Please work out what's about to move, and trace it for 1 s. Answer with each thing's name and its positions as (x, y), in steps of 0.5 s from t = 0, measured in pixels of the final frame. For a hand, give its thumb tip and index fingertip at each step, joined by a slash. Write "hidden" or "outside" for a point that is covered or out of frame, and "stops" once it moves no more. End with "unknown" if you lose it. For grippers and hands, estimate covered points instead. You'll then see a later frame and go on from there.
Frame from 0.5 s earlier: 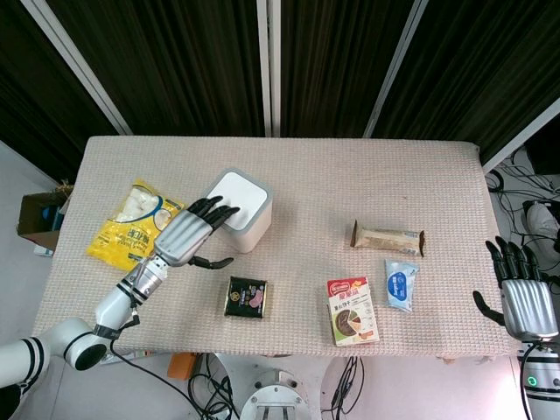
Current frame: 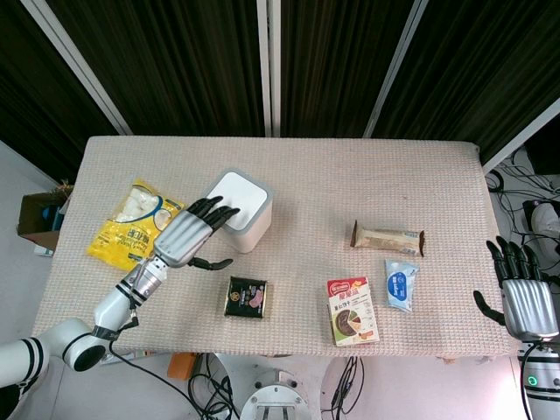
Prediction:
white trash can lid: (235, 200) (235, 200) (243, 183)
left robot hand: (233, 260)/(240, 209) (233, 260)/(241, 209) (214, 251)/(217, 197)

